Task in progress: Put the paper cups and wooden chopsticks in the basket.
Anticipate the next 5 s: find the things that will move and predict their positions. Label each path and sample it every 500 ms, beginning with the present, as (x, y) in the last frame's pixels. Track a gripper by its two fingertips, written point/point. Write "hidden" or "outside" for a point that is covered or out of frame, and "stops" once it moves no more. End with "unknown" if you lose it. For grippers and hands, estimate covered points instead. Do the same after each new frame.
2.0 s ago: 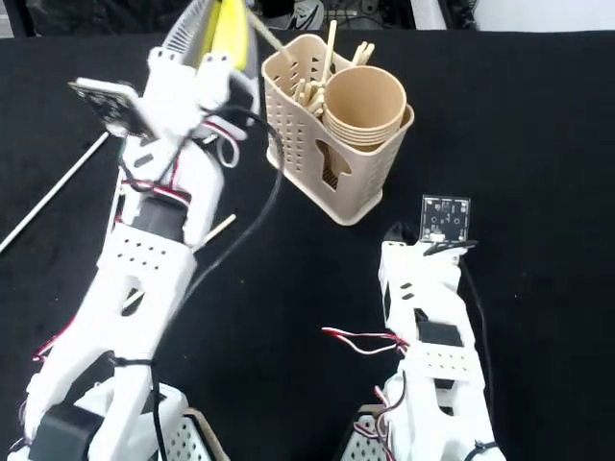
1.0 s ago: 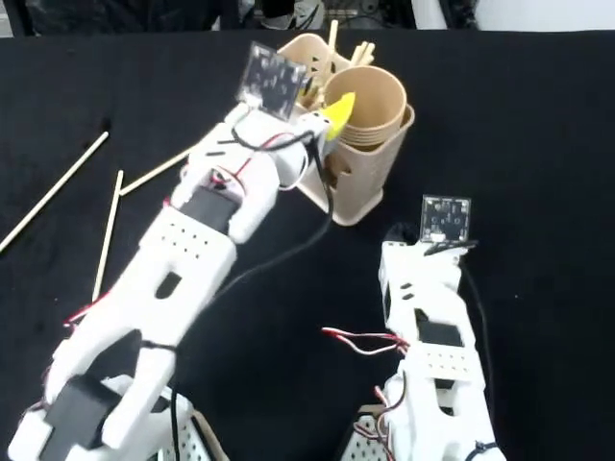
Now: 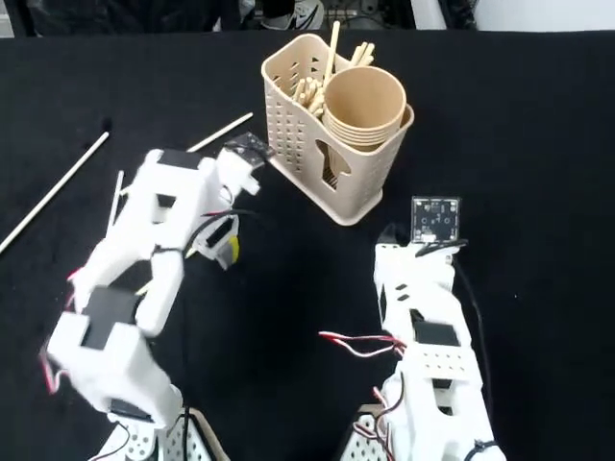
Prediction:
wooden chopstick: (176, 263) (176, 263) (173, 263) (186, 233) hidden (171, 94) (232, 56) (254, 51) (258, 55) (271, 51) (282, 64)
left gripper: (197, 242)/(234, 261) (202, 234)/(227, 247) (201, 225)/(226, 239) (199, 216)/(218, 228) (178, 184)/(190, 189) (150, 56)/(167, 57) (185, 5)/(202, 5) (209, 0)/(224, 0) (219, 0)/(234, 0) (232, 0)/(247, 0) (246, 0)/(259, 0)

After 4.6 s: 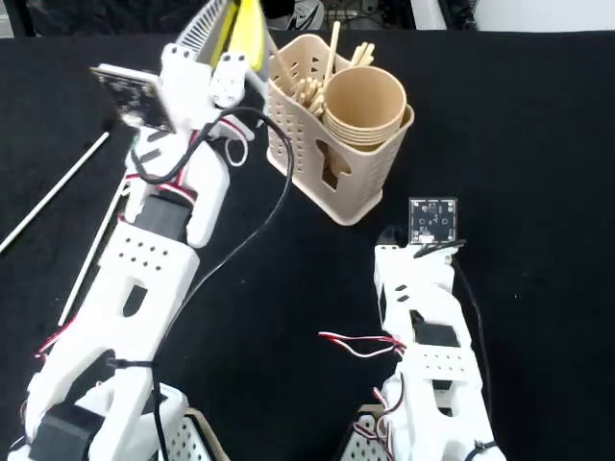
wooden chopstick: (274, 50) (283, 67) (305, 122) stops
wooden chopstick: (94, 248) (94, 248) hidden (94, 248) (94, 248) (96, 248) (97, 248) (98, 248) hidden hidden (105, 184)
left gripper: (235, 0)/(250, 0) (249, 0)/(261, 0) (242, 4)/(298, 18) (75, 88)/(111, 92) (104, 165)/(134, 173) (108, 170)/(131, 176) (112, 174)/(129, 180) (109, 170)/(120, 174) (77, 130)/(88, 133) (56, 101)/(67, 101) (56, 101)/(67, 99)

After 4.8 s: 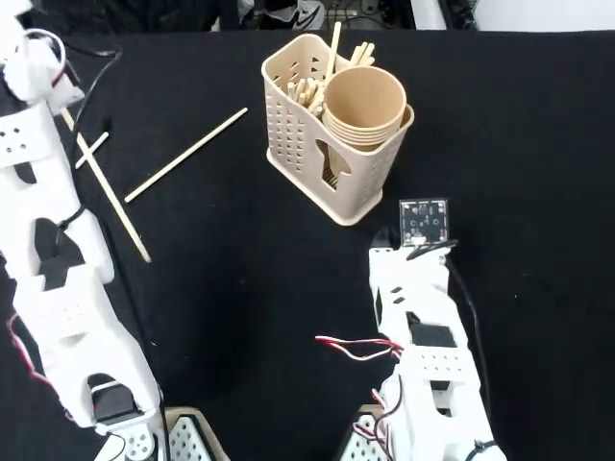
wooden chopstick: (102, 177) (111, 199) (145, 176) (206, 101) (255, 45) (277, 77) (296, 112) (298, 115) stops
left gripper: (52, 92)/(63, 90) (63, 120)/(75, 117) (96, 106)/(109, 104) (154, 45)/(170, 44) (201, 0)/(219, 0) (236, 2)/(266, 4) (250, 13)/(292, 17) (174, 43)/(214, 49) (103, 74)/(140, 82) (96, 115)/(126, 125) (88, 140)/(110, 151)

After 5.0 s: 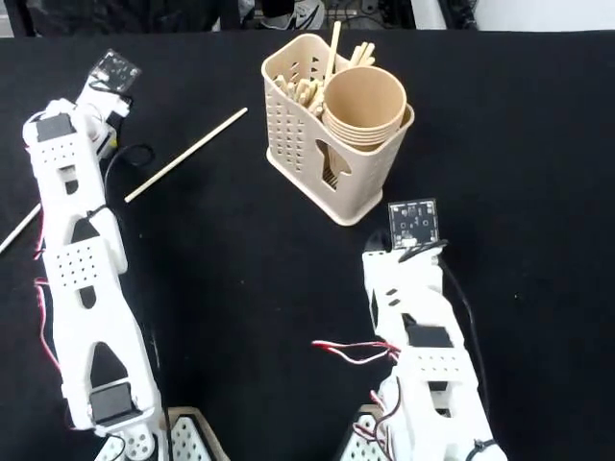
wooden chopstick: (52, 193) (52, 194) (52, 207) (63, 231) (91, 185) (148, 146) (199, 122) (192, 139) (185, 139) (177, 133) (163, 131)
left gripper: (88, 140)/(111, 151) (90, 144)/(104, 154) (89, 154)/(98, 161) (83, 164)/(94, 169) (82, 93)/(95, 92) (139, 39)/(152, 38) (195, 0)/(208, 0) (189, 2)/(202, 2) (184, 11)/(197, 11) (155, 25)/(170, 25) (118, 44)/(135, 46)

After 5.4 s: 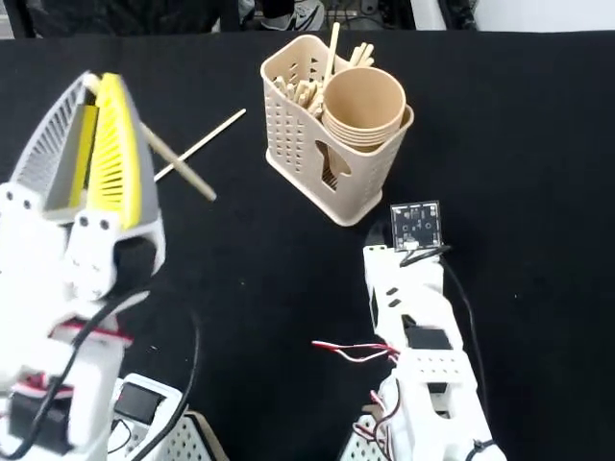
wooden chopstick: (151, 139) (169, 94) (230, 65) (245, 54) (270, 58) (280, 82) (290, 107) (292, 111) stops
left gripper: (87, 72)/(110, 74) (100, 39)/(121, 39) (177, 0)/(194, 0) (188, 0)/(206, 0) (219, 0)/(245, 0) (242, 0)/(278, 0) (265, 0)/(311, 0) (176, 41)/(227, 43) (141, 126)/(174, 132) (174, 148)/(194, 156) (175, 156)/(186, 164)

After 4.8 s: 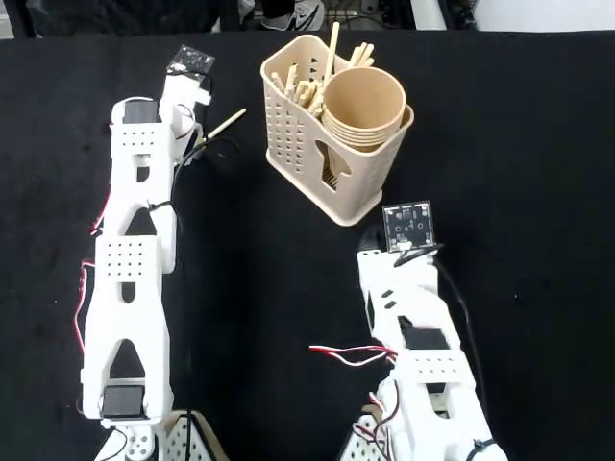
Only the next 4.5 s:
wooden chopstick: (185, 156) (170, 170) (160, 179) hidden hidden (192, 53) (283, 37) (311, 44) (309, 48) (310, 62)
left gripper: (180, 151)/(191, 158) (168, 165)/(179, 172) (131, 173)/(142, 178) (98, 149)/(110, 152) (133, 91)/(146, 91) (167, 32)/(182, 30) (272, 4)/(288, 4) (307, 0)/(320, 0) (305, 0)/(317, 0) (303, 16)/(315, 17)

